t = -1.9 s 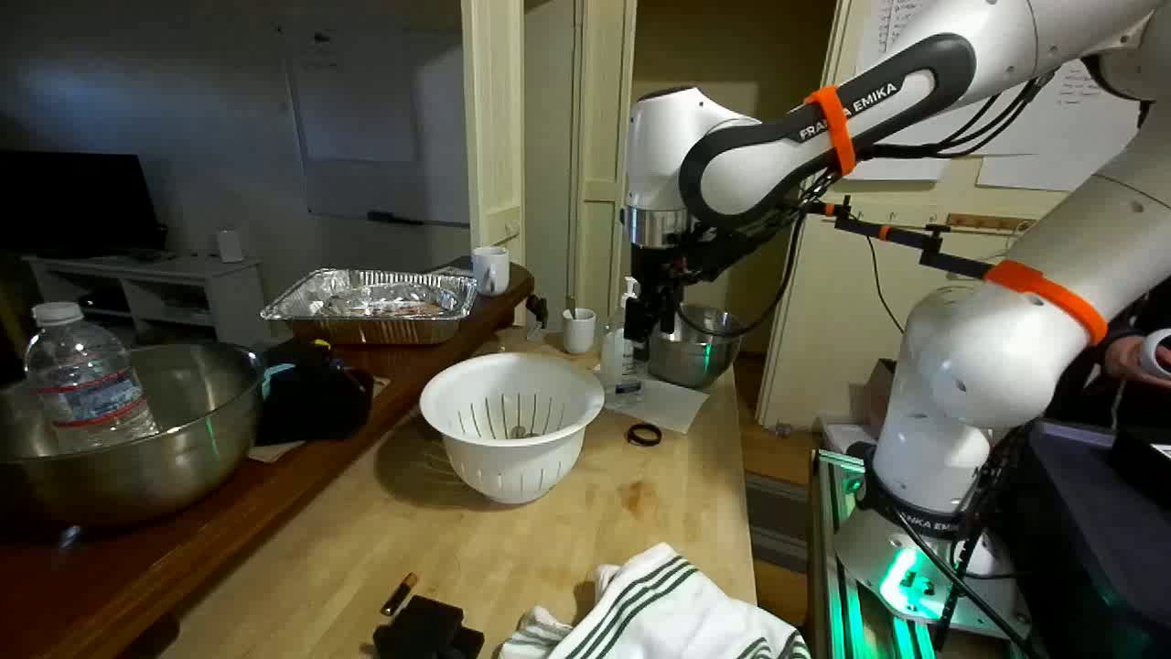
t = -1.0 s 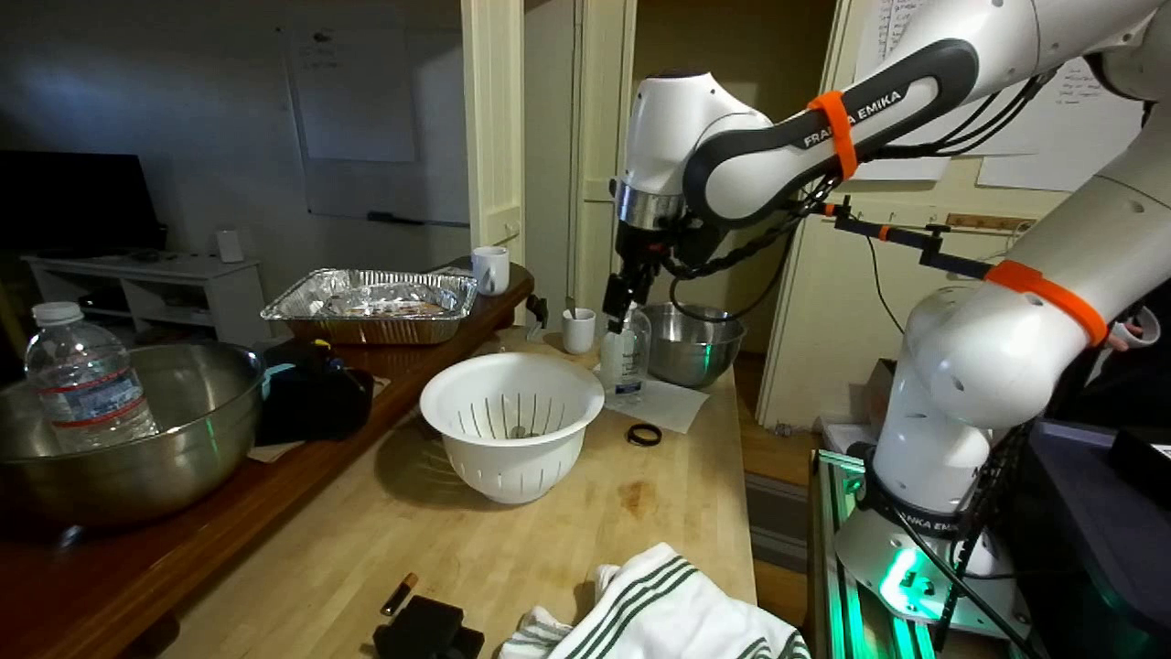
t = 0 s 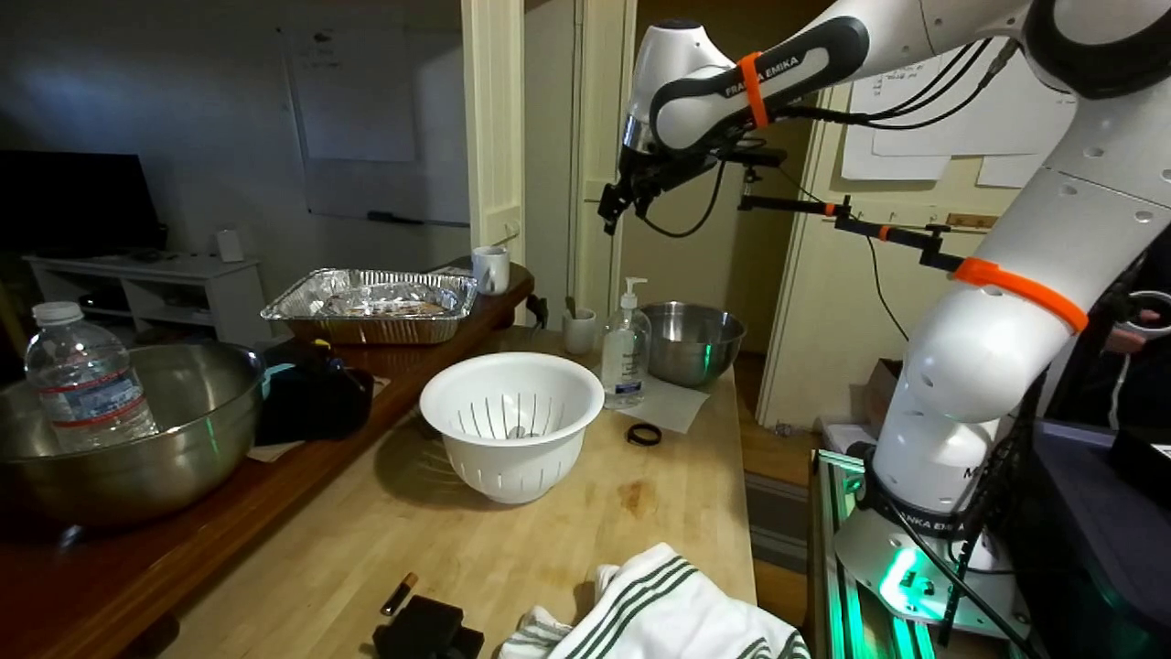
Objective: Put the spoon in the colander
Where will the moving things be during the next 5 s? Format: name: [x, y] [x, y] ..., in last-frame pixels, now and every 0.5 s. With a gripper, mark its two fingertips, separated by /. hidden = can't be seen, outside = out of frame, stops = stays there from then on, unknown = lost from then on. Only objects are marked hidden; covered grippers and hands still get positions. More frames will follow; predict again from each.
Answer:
gripper: [638, 217]/[610, 233] [632, 214]/[610, 234] [614, 233]/[599, 256] [604, 235]/[587, 259] [589, 268]/[575, 291] [582, 283]/[569, 306] [575, 284]/[562, 307] [580, 284]/[567, 306] [581, 283]/[570, 306] stops

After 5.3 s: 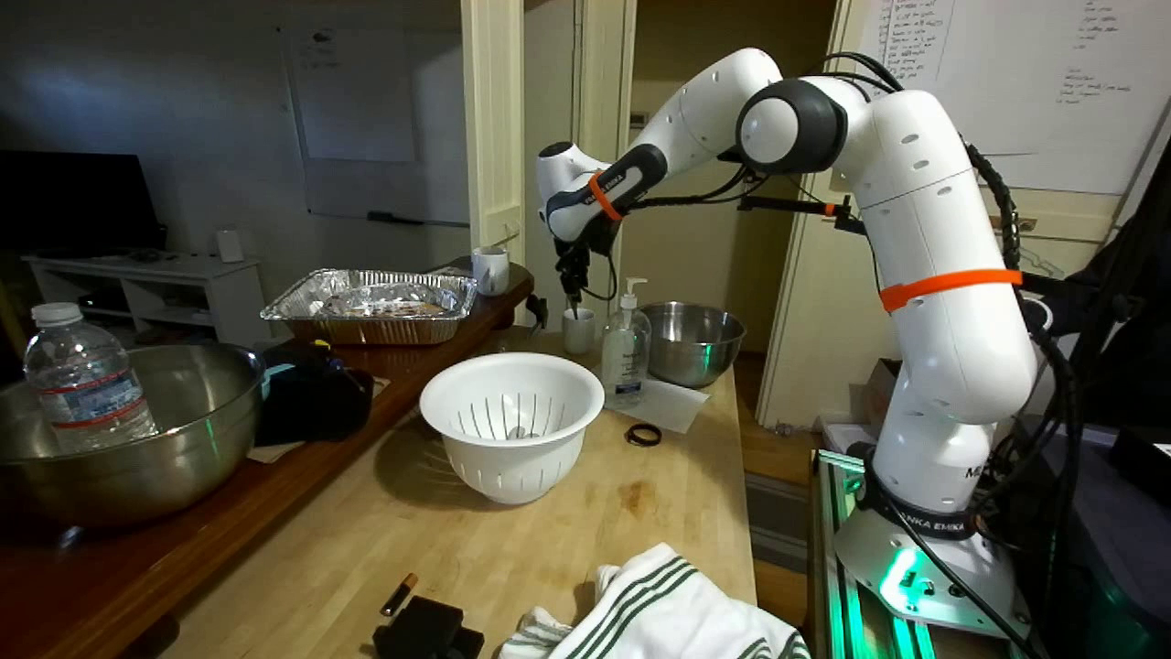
metal spoon: [576, 320] [574, 319] [571, 318] [569, 317] [569, 317] [569, 318] [569, 318] [570, 318] [577, 314] [584, 311] [582, 298]
gripper: [585, 285]/[579, 300] [582, 284]/[581, 286] [582, 278]/[581, 280] [574, 276]/[568, 292] [567, 288]/[549, 312] [581, 285]/[558, 307] [584, 280]/[564, 303] [584, 279]/[564, 301] [583, 286]/[573, 297] [579, 286]/[578, 287] [579, 271]/[578, 272]

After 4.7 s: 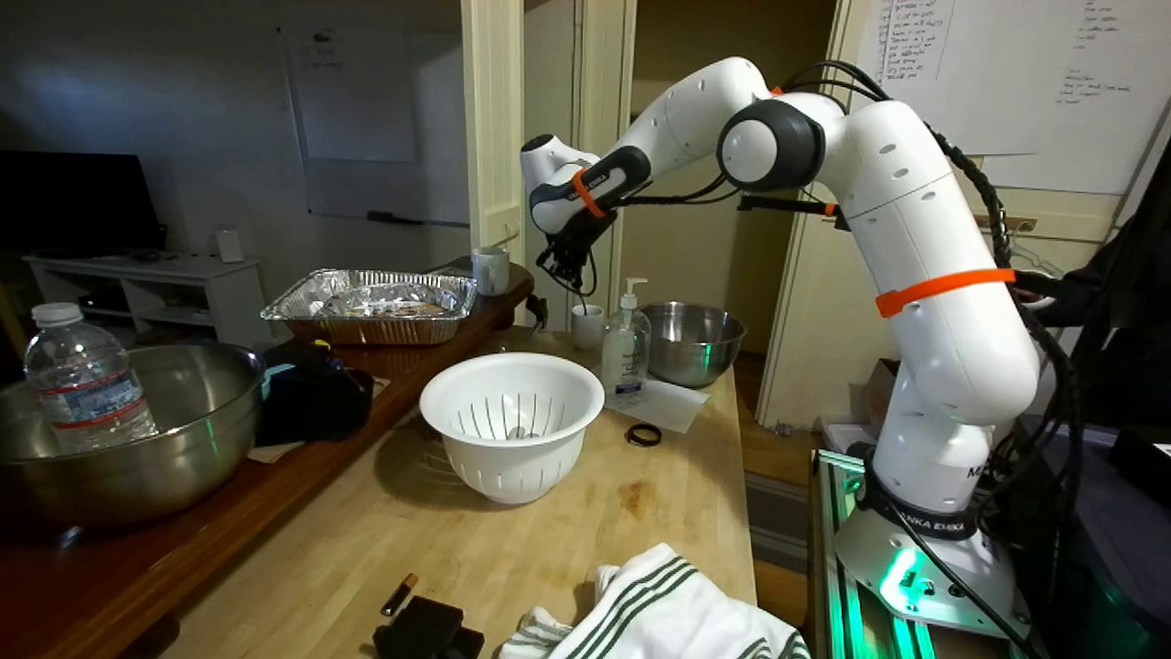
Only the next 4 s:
metal spoon: [584, 309] [582, 292] [576, 271] [552, 306] [528, 340] [509, 373] [510, 400] [510, 423] [510, 436]
gripper: [580, 284]/[578, 285] [579, 267]/[578, 268] [575, 248]/[574, 249] [549, 220]/[549, 222] [511, 250]/[511, 252] [531, 328]/[532, 330] [528, 377]/[529, 379] [515, 368]/[527, 381] [532, 281]/[544, 301]

